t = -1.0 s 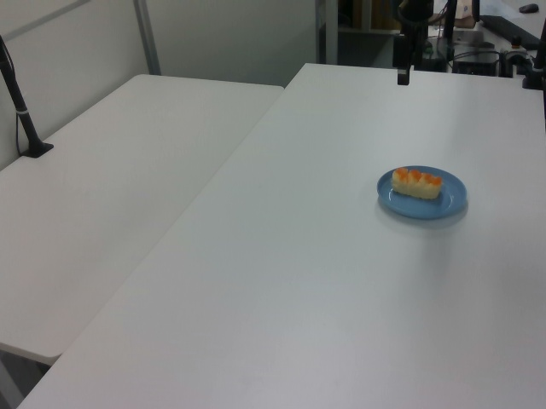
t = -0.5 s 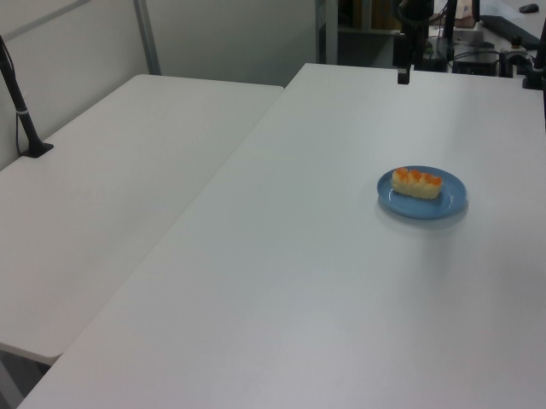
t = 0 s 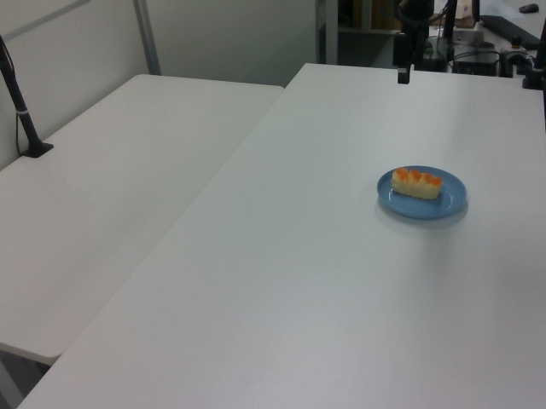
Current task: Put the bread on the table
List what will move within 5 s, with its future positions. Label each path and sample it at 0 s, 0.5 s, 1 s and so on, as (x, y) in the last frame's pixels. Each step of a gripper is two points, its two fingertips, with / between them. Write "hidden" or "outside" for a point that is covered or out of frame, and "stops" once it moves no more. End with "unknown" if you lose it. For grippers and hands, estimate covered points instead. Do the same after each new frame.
bread with orange top: (417, 183) (417, 183) (417, 183) (417, 183) (417, 184) (414, 174) (388, 150) (349, 150) (331, 167) (326, 177) (325, 179)
gripper: (416, 65)/(403, 84) (417, 72)/(404, 90) (415, 123)/(404, 143) (416, 150)/(403, 169) (419, 169)/(407, 188) (416, 185)/(411, 193) (392, 142)/(387, 150) (349, 148)/(342, 157) (333, 166)/(327, 177) (330, 152)/(317, 171) (347, 111)/(333, 129)

